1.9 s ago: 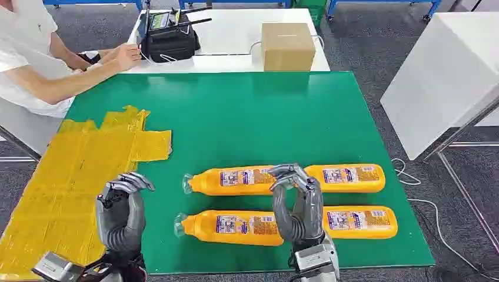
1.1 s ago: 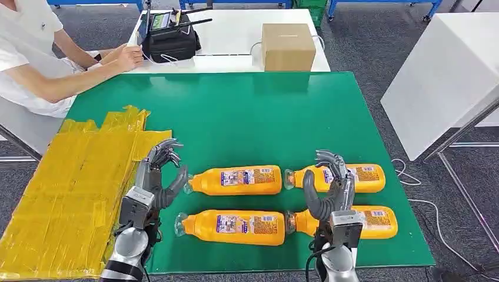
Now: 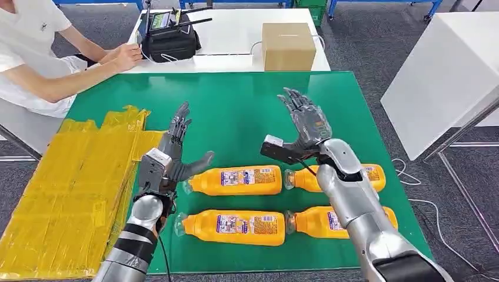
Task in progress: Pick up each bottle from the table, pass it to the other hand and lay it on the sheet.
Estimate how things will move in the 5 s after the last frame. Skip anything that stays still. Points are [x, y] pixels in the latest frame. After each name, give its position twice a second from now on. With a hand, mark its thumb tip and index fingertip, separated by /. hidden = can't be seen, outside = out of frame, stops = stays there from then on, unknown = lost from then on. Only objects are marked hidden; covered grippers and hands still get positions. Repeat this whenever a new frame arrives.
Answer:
orange detergent bottle: [235, 181] [235, 181] [235, 181] [235, 181] [235, 180] [236, 180] [236, 179] [238, 176] [244, 161] [254, 139] [256, 122]
left robot hand: [212, 153]/[187, 103] [213, 150]/[189, 101] [214, 147]/[189, 101] [175, 130]/[139, 93] [119, 111]/[65, 85] [122, 119]/[73, 93] [136, 125]/[91, 95] [146, 131]/[104, 98] [162, 137]/[125, 100] [181, 145]/[150, 101] [198, 150]/[174, 101]
right robot hand: [273, 143]/[278, 96] [261, 161]/[242, 120] [247, 177]/[225, 138] [240, 189]/[218, 156] [247, 191]/[229, 165] [257, 190]/[245, 162] [261, 189]/[253, 160] [264, 187]/[257, 160] [266, 179]/[266, 150] [268, 166]/[279, 133] [264, 157]/[284, 120]
human hand on the right: [114, 55]/[119, 60] [114, 55]/[119, 60] [114, 55]/[119, 60] [114, 55]/[119, 60] [114, 55]/[119, 60] [114, 55]/[119, 61] [111, 57]/[117, 62] [108, 60]/[113, 65] [103, 62]/[108, 68] [97, 64]/[102, 70] [94, 63]/[99, 68]

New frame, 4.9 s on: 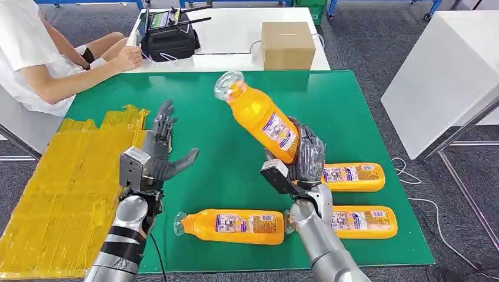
orange detergent bottle: [262, 121] [232, 126] [202, 132] [186, 137] [181, 140] [160, 126] [116, 114] [96, 127] [103, 155] [101, 170] [101, 169]
smartphone: hidden hidden hidden hidden hidden hidden [136, 9] [122, 14] [122, 21] [124, 29] [124, 30]
left robot hand: [196, 150]/[171, 101] [204, 151]/[186, 99] [211, 152]/[201, 97] [210, 152]/[204, 109] [205, 152]/[199, 122] [177, 140]/[164, 107] [132, 130]/[113, 92] [116, 140]/[98, 104] [123, 164]/[107, 134] [125, 175]/[110, 149] [129, 171]/[115, 136]
right robot hand: [269, 156]/[290, 119] [245, 164]/[261, 124] [222, 172]/[231, 130] [209, 176]/[215, 134] [205, 179]/[210, 135] [219, 183]/[235, 126] [243, 181]/[292, 115] [254, 165]/[324, 111] [257, 153]/[326, 95] [253, 145]/[317, 84] [253, 144]/[311, 84]
human hand on the left: [137, 47]/[143, 52] [136, 47]/[141, 52] [134, 47]/[139, 52] [134, 48]/[139, 53] [135, 49]/[140, 55] [138, 52]/[144, 58] [140, 55]/[146, 61] stops
human hand on the right: [93, 66]/[97, 72] [98, 50]/[104, 55] [104, 34]/[110, 39] [125, 21]/[133, 21] [143, 13]/[153, 8] [143, 13]/[152, 7] [134, 12]/[143, 8] [115, 11]/[129, 20] [117, 20]/[128, 23] [119, 20]/[126, 30] [120, 24]/[127, 33]

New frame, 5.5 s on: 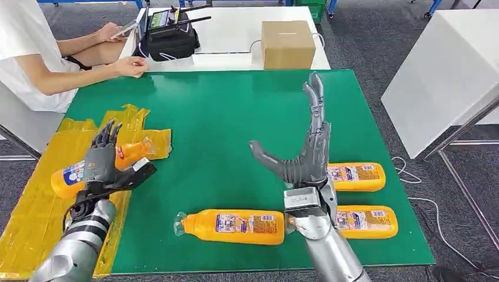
orange detergent bottle: [101, 167] [102, 169] [103, 171] [103, 171] [103, 171] [103, 184] [103, 192] [96, 171] [94, 144] [113, 83] [145, 61]
orange detergent bottle: [232, 227] [232, 227] [232, 227] [232, 227] [232, 227] [232, 227] [232, 227] [232, 227] [239, 214] [246, 206] [251, 198]
orange detergent bottle: [344, 222] [344, 222] [344, 222] [344, 222] [344, 222] [344, 222] [344, 222] [344, 222] [349, 220] [356, 220] [358, 219]
left robot hand: [133, 167]/[119, 123] [136, 149]/[107, 109] [140, 131]/[94, 96] [144, 129]/[97, 94] [146, 124]/[99, 92] [147, 124]/[102, 92] [144, 128]/[97, 97] [134, 132]/[86, 104] [129, 136]/[79, 111] [129, 138]/[79, 114] [141, 136]/[96, 107]
right robot hand: [252, 143]/[306, 84] [236, 163]/[260, 107] [221, 184]/[215, 129] [221, 208]/[203, 160] [237, 211]/[213, 164] [238, 214]/[210, 170] [222, 220]/[193, 183] [211, 248]/[179, 212] [236, 234]/[208, 200] [260, 225]/[235, 191] [269, 216]/[248, 182]
human hand on the left: [142, 57]/[147, 63] [142, 57]/[148, 63] [142, 57]/[148, 63] [143, 57]/[149, 63] [131, 65]/[137, 73] [112, 118]/[113, 136] [97, 139]/[90, 158] [101, 61]/[107, 76] [99, 110]/[83, 124] [115, 87]/[115, 98] [144, 72]/[159, 81]

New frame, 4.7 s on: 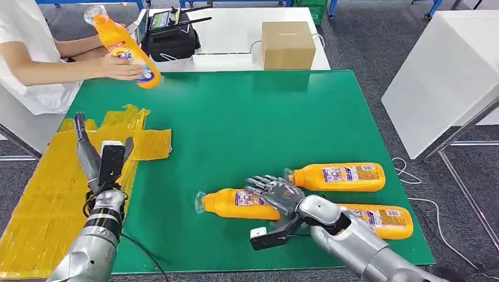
orange detergent bottle: [126, 49] [157, 69] [157, 71] [159, 67] stops
orange detergent bottle: [249, 204] [252, 193] [249, 184] [244, 157] [267, 128] [278, 120] [267, 121] [236, 120] [206, 121] [181, 125] [184, 136]
left robot hand: [130, 138]/[81, 113] [149, 136]/[106, 104] [163, 132]/[123, 98] [170, 135]/[130, 101] [185, 142]/[153, 108] [198, 145]/[177, 106] [203, 146]/[191, 99] [210, 150]/[202, 98] [216, 148]/[202, 97] [207, 146]/[201, 93] [212, 156]/[205, 111]
right robot hand: [269, 224]/[245, 188] [270, 210]/[249, 178] [265, 205]/[252, 170] [256, 187]/[255, 148] [262, 163]/[283, 126] [265, 155]/[295, 121] [258, 157]/[287, 122] [237, 157]/[256, 116] [218, 161]/[228, 114] [195, 168]/[203, 118] [196, 177]/[205, 125]
human hand on the left: [126, 58]/[143, 67] [156, 81]/[169, 90] [147, 64]/[162, 76] [149, 48]/[166, 58] [153, 45]/[169, 54] [153, 47]/[168, 56] stops

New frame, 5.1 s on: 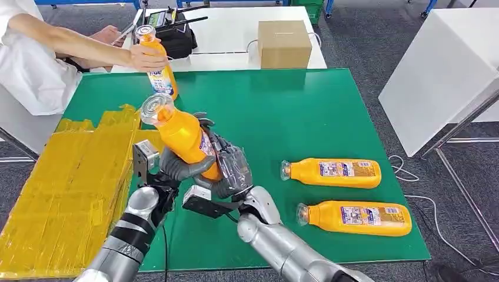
orange detergent bottle: [159, 65] [159, 65] [159, 65] [159, 65] [158, 65] [158, 65] [161, 64] [166, 63] [179, 65] [214, 79] [214, 91]
orange detergent bottle: [185, 138] [188, 138] [187, 133] [168, 106] [152, 102] [128, 139] [119, 158] [119, 161] [119, 161] [120, 153] [122, 166]
left robot hand: [214, 158]/[206, 115] [218, 160]/[210, 113] [215, 156]/[206, 107] [185, 129]/[170, 82] [168, 121]/[152, 79] [152, 150]/[138, 119] [145, 165]/[131, 137] [145, 166]/[131, 134] [146, 165]/[129, 133] [158, 146]/[143, 107] [171, 136]/[136, 93]
right robot hand: [196, 179]/[205, 127] [197, 182]/[211, 127] [198, 185]/[220, 127] [204, 184]/[244, 130] [213, 183]/[262, 131] [251, 169]/[297, 117] [273, 156]/[314, 105] [279, 149]/[315, 99] [280, 147]/[314, 97] [290, 147]/[315, 99] [302, 136]/[324, 85]
human hand on the left: [151, 47]/[166, 57] [152, 47]/[167, 57] [153, 47]/[168, 57] [152, 47]/[167, 57] [152, 47]/[167, 57] [152, 47]/[167, 57] [151, 51]/[164, 63] [147, 58]/[156, 73] [115, 61]/[123, 86] [179, 56]/[175, 70] [181, 79]/[176, 94]

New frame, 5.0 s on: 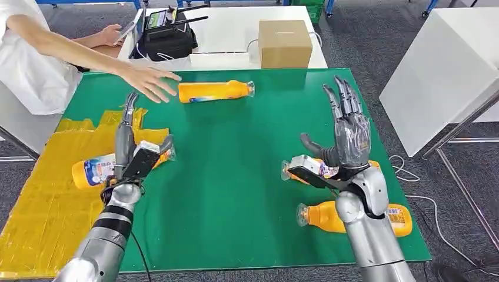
orange detergent bottle: [214, 91] [205, 96] [185, 78] [174, 64] [166, 61] [159, 59] stops
orange detergent bottle: [122, 166] [125, 181] [128, 203] [130, 211] [130, 213] [131, 215] [131, 215] [131, 215] [131, 215] [129, 201] [126, 187]
orange detergent bottle: [334, 173] [334, 173] [334, 173] [334, 173] [334, 173] [334, 173] [330, 173] [317, 173] stops
left robot hand: [171, 136]/[136, 93] [185, 132]/[149, 83] [184, 134]/[148, 84] [181, 137]/[143, 88] [178, 142]/[139, 92] [176, 143]/[137, 93] [183, 134]/[144, 83] [183, 134]/[145, 84] [175, 144]/[138, 99] [177, 139]/[140, 94] [179, 134]/[142, 90]
right robot hand: [302, 136]/[324, 85] [318, 107]/[313, 69] [328, 113]/[321, 74] [336, 140]/[329, 98] [343, 170]/[340, 127] [353, 188]/[357, 146] [371, 165]/[388, 129] [368, 163]/[375, 122] [377, 130]/[398, 80] [344, 132]/[353, 90] [312, 134]/[308, 101]
human hand on the left: [181, 79]/[176, 94] [191, 76]/[189, 86] [170, 68]/[175, 86] [153, 82]/[158, 104] [132, 115]/[132, 135] [116, 144]/[111, 162] [121, 154]/[109, 170] [121, 156]/[112, 178] [116, 160]/[106, 188] [115, 157]/[106, 181] [113, 154]/[105, 175]

